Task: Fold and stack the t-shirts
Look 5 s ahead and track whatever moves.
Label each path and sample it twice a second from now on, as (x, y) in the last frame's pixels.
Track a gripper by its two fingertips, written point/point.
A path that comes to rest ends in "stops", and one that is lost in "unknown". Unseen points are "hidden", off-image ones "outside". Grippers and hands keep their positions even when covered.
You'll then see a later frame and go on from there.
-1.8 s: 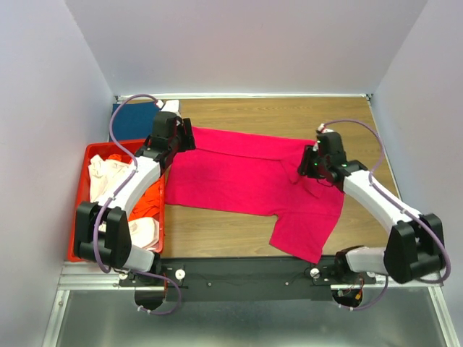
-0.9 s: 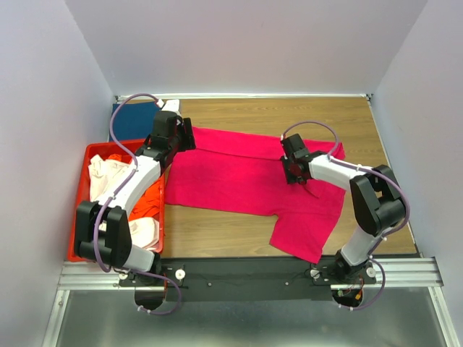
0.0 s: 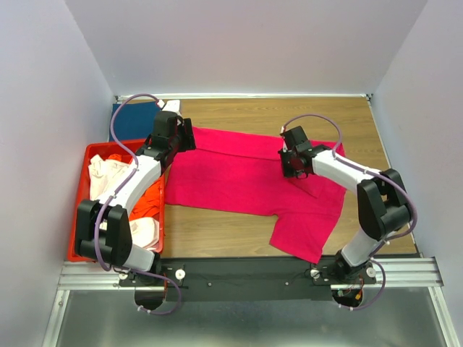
pink t-shirt: (263, 182) (263, 182) (264, 182) (266, 181) (273, 174) (280, 158) stops
robot's left gripper: (179, 140)/(194, 139) (180, 140)/(194, 139) (195, 126)/(205, 125) (192, 139)/(200, 137) (195, 135)/(202, 133) (198, 125)/(205, 123) (185, 109)/(198, 105) (190, 158)/(204, 155) (186, 189)/(199, 187) (189, 189)/(199, 188) (194, 188)/(194, 188)
robot's right gripper: (285, 175)/(285, 175) (279, 177)/(286, 176) (325, 142)/(329, 145) (335, 148)/(338, 150) (337, 136)/(340, 139) (337, 120)/(340, 124) (340, 113)/(345, 117) (324, 140)/(331, 145) (317, 155)/(327, 160) stops

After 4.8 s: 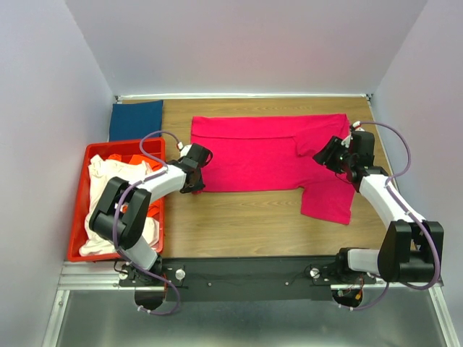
pink t-shirt: (280, 158) (276, 160) (276, 160) (276, 159) (278, 155) (280, 151) (280, 149) stops
robot's left gripper: (193, 189)/(196, 188) (191, 186)/(191, 186) (188, 184)/(188, 184) (188, 183)/(188, 183) (188, 183)/(188, 183) (187, 167)/(187, 167) (191, 152)/(191, 152) (192, 147)/(192, 147) (186, 150)/(196, 148) (174, 130)/(195, 126) (153, 133)/(177, 128)
robot's right gripper: (314, 157)/(324, 161) (329, 160)/(340, 166) (349, 175)/(356, 181) (346, 177)/(351, 183) (348, 185)/(348, 185) (352, 169)/(352, 169) (352, 150)/(352, 150) (350, 149)/(350, 149) (345, 147)/(352, 153) (338, 141)/(348, 147) (315, 179)/(327, 183)

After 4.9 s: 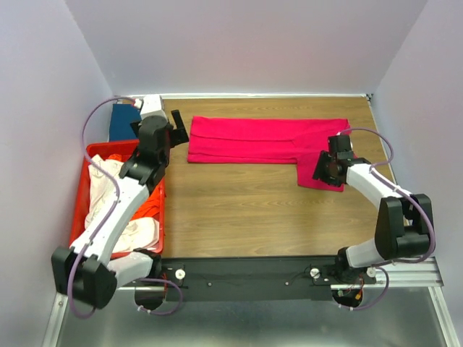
pink t-shirt: (279, 145) (279, 145) (274, 142) (272, 141) (271, 140) (271, 140) (271, 142) (268, 150) (265, 158) stops
robot's left gripper: (155, 131)/(180, 125) (153, 137)/(177, 132) (158, 139)/(181, 135) (166, 143)/(189, 141) (174, 147)/(196, 146) (180, 151)/(200, 151) (199, 144)/(218, 144) (195, 161)/(212, 161) (183, 181)/(202, 180) (184, 147)/(204, 148) (183, 147)/(204, 148)
robot's right gripper: (316, 177)/(327, 181) (318, 183)/(323, 184) (321, 169)/(321, 169) (317, 130)/(317, 130) (317, 118)/(317, 118) (314, 119)/(323, 121) (343, 137)/(349, 142) (347, 154)/(349, 159) (356, 156)/(359, 162) (315, 128)/(320, 132) (311, 139)/(316, 144)

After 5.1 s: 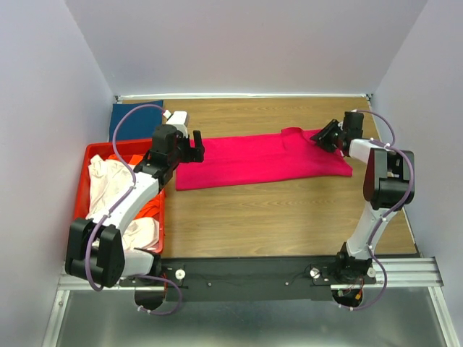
pink t-shirt: (264, 158) (264, 158) (264, 158) (264, 158) (264, 158) (264, 158) (264, 158) (264, 158) (264, 158) (264, 158) (248, 158)
robot's left gripper: (183, 147)/(204, 148) (184, 147)/(204, 149) (184, 148)/(204, 150) (184, 148)/(204, 150) (184, 149)/(204, 151) (185, 150)/(204, 152) (185, 152)/(204, 154) (185, 155)/(205, 157) (193, 141)/(212, 143) (202, 152)/(219, 154) (202, 170)/(219, 172)
robot's right gripper: (312, 138)/(316, 143) (313, 141)/(317, 146) (313, 142)/(315, 144) (322, 141)/(322, 141) (325, 143)/(325, 143) (327, 137)/(329, 140) (320, 122)/(322, 124) (309, 134)/(310, 137) (317, 122)/(320, 126) (308, 157)/(312, 162) (301, 139)/(304, 143)

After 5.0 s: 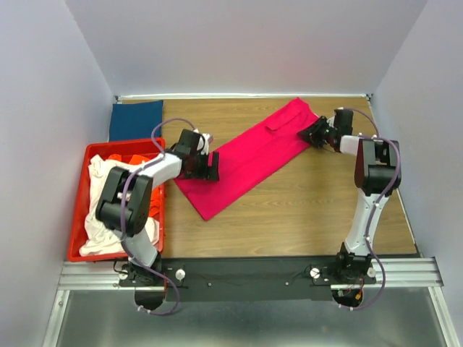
pink t-shirt: (248, 158) (255, 159) (258, 160) (258, 160) (258, 161) (260, 165) (261, 167) stops
robot's left gripper: (202, 178)/(219, 180) (224, 202)/(239, 204) (241, 212)/(255, 216) (206, 187)/(221, 188) (199, 192)/(215, 194) (205, 206)/(222, 209) (209, 218)/(222, 221) (212, 221)/(220, 223) (215, 224)/(219, 225) (219, 227)/(219, 227) (221, 229)/(221, 229)
robot's right gripper: (298, 135)/(302, 139) (280, 116)/(283, 120) (283, 116)/(289, 121) (261, 172)/(268, 172) (252, 221)/(255, 220) (270, 232)/(274, 231) (272, 226)/(283, 224) (274, 227)/(285, 225) (273, 234)/(284, 234) (270, 239)/(279, 240) (274, 244)/(274, 244)

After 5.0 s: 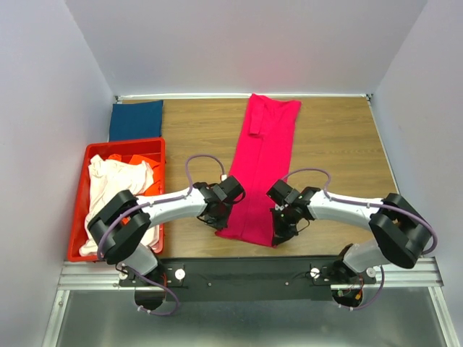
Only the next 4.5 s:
pink t-shirt: (261, 170) (258, 174) (261, 155) (261, 148) (260, 146) (260, 146) (260, 146) (261, 146) (258, 153) (258, 153)
robot's left gripper: (221, 230)/(221, 230) (232, 228)/(232, 228) (237, 161)/(237, 161) (235, 149)/(235, 149) (236, 146)/(236, 146) (227, 148)/(242, 149) (243, 151)/(245, 151) (248, 175)/(250, 175) (244, 184)/(246, 184) (242, 176)/(244, 176)
robot's right gripper: (274, 244)/(274, 244) (275, 226)/(275, 226) (292, 163)/(292, 163) (290, 150)/(290, 150) (289, 148)/(289, 148) (286, 148)/(292, 148) (273, 154)/(273, 154) (264, 155)/(264, 155) (267, 127)/(268, 127) (268, 162)/(270, 163)

